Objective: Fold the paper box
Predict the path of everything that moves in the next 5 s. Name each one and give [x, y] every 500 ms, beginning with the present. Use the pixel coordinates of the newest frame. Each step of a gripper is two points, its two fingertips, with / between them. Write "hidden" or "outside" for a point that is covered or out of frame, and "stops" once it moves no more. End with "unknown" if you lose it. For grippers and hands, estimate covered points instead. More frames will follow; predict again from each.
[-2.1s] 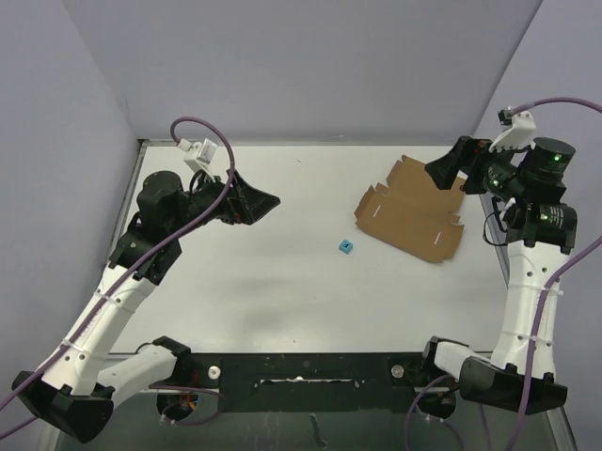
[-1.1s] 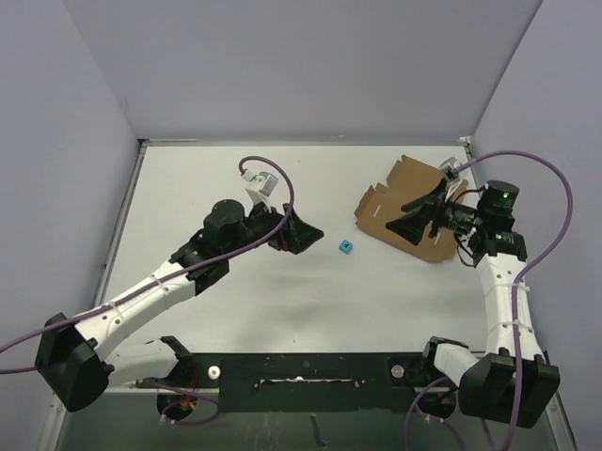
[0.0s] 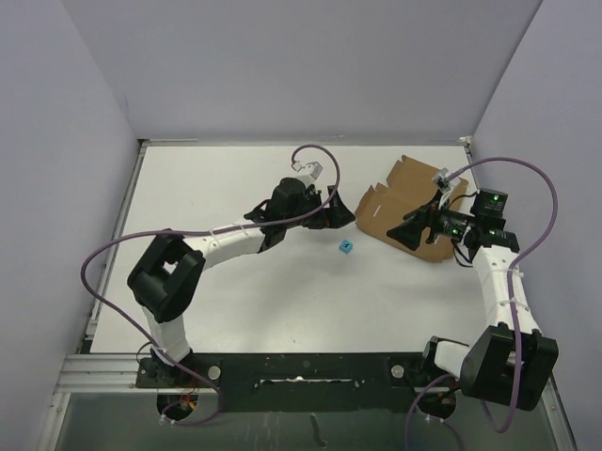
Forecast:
brown cardboard box blank: [413, 210] [413, 210] [413, 210] [413, 211] [414, 212] [409, 220] [365, 210] [311, 232] [288, 244] [299, 255] [304, 259]
robot's left gripper: [329, 217]/[353, 217] [335, 204]/[356, 201] [348, 195]/[365, 197] [350, 206]/[362, 209] [359, 211]/[360, 211] [355, 213]/[356, 213] [319, 200]/[320, 201] [262, 244]/[263, 244] [234, 266]/[236, 265] [245, 279]/[246, 279] [232, 269]/[253, 265]
robot's right gripper: [388, 232]/[404, 217] [388, 230]/[405, 217] [388, 229]/[404, 217] [388, 228]/[403, 217] [388, 229]/[404, 217] [388, 229]/[403, 216] [388, 230]/[401, 215] [384, 232]/[396, 216] stops

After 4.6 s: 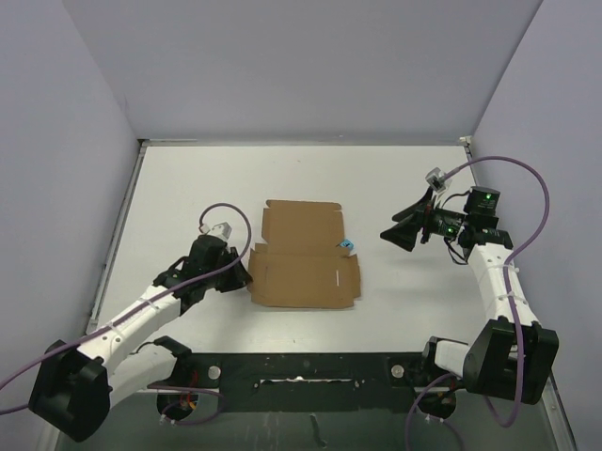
brown cardboard box blank: [304, 257] [304, 259] [304, 259] [304, 259] [304, 259] [303, 260] [300, 260] [305, 256] [312, 253] [315, 253] [317, 255]
robot's left gripper: [247, 280]/[251, 279] [233, 256]/[255, 251] [237, 212]/[253, 203] [243, 206]/[259, 200] [256, 224]/[270, 220] [266, 225]/[270, 223] [265, 227]/[266, 227] [279, 213]/[280, 213] [287, 207]/[287, 207] [291, 210]/[292, 211] [294, 211]/[294, 211]
robot's right gripper: [381, 234]/[392, 217] [380, 235]/[391, 218] [380, 235]/[391, 218] [379, 236]/[390, 219] [378, 236]/[389, 219] [376, 238]/[387, 222] [374, 239]/[384, 223] [360, 236]/[369, 219] [368, 237]/[379, 221] [367, 225]/[379, 207] [365, 228]/[373, 211]

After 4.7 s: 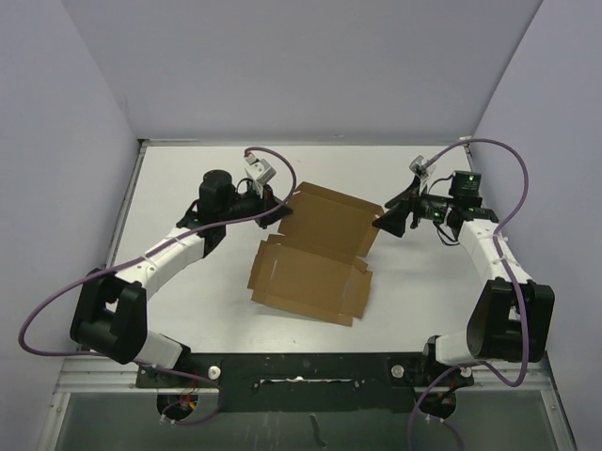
brown cardboard box blank: [317, 254] [318, 256] [319, 257] [321, 256] [324, 255] [326, 255] [326, 257] stops
robot's left gripper: [291, 209]/[292, 210] [295, 211]/[296, 212] [296, 212]/[296, 213] [288, 204]/[297, 214] [262, 217]/[265, 218] [268, 226]/[269, 226] [262, 226]/[265, 228] [269, 230]/[271, 231] [277, 233]/[279, 235] [282, 237]/[284, 239] [285, 238]/[287, 242]
robot's right gripper: [372, 222]/[384, 205] [365, 228]/[371, 214] [365, 226]/[366, 222] [372, 225]/[372, 224] [377, 223]/[377, 222] [374, 226]/[374, 225] stops

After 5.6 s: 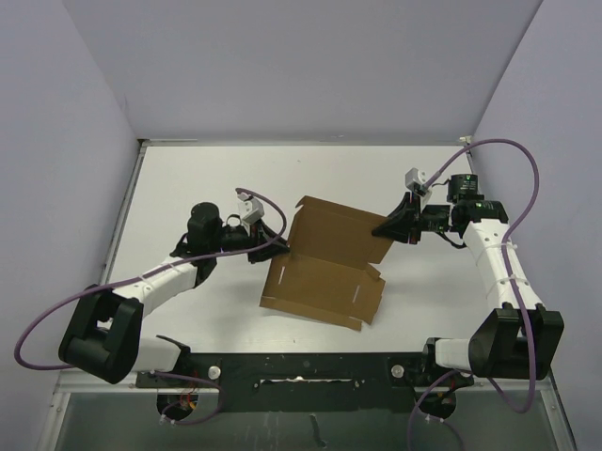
brown cardboard box blank: [329, 262] [327, 264] [328, 265] [329, 266] [328, 266] [329, 263] [333, 257] [337, 253] stops
robot's left gripper: [288, 244]/[290, 248] [286, 246]/[288, 252] [287, 247]/[287, 255] [289, 248]/[289, 257] [292, 250]/[292, 253] [292, 245]/[293, 251] [243, 233]/[260, 244] [238, 278]/[244, 277] [264, 286]/[270, 287] [267, 287]/[273, 289] [274, 291]/[281, 293]
robot's right gripper: [371, 231]/[371, 229] [371, 232]/[371, 231] [371, 233]/[371, 232] [370, 235]/[370, 233] [370, 235]/[370, 233] [371, 232]/[371, 231] [380, 228]/[380, 226] [384, 222]/[384, 220] stops

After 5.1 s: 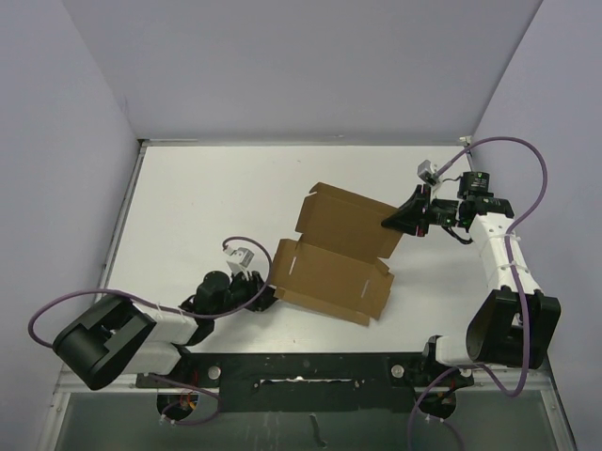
robot's left gripper: [275, 290]/[282, 292] [272, 285]/[279, 287] [272, 290]/[279, 292] [258, 286]/[259, 287] [264, 290]/[266, 291] [273, 290]/[275, 290] [277, 294]/[281, 295] [276, 293]/[284, 294] [279, 292]/[287, 292] [284, 291]/[288, 290] [288, 289]/[288, 289]

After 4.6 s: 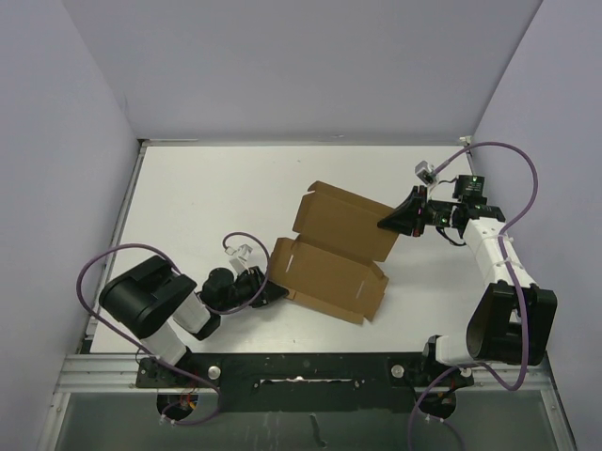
brown cardboard box blank: [334, 253] [335, 251] [339, 248] [341, 246] [341, 246] [341, 240] [339, 229] [334, 219] [330, 208] stops
robot's left gripper: [285, 291]/[288, 290] [287, 290]/[288, 289] [275, 287]/[285, 286] [251, 275]/[269, 275] [257, 251]/[277, 255] [256, 273]/[271, 273] [272, 261]/[283, 257] [315, 233]/[329, 229] [316, 225]/[324, 221] stops
robot's right gripper: [377, 223]/[377, 222] [378, 222]/[378, 221] [384, 219]/[385, 218] [388, 217]/[388, 216] [387, 217]/[388, 216] [387, 216]/[388, 215] [389, 205]/[389, 204] [374, 198]/[374, 198] [361, 200]/[361, 200] [360, 205]/[360, 205] [364, 204]/[364, 205]

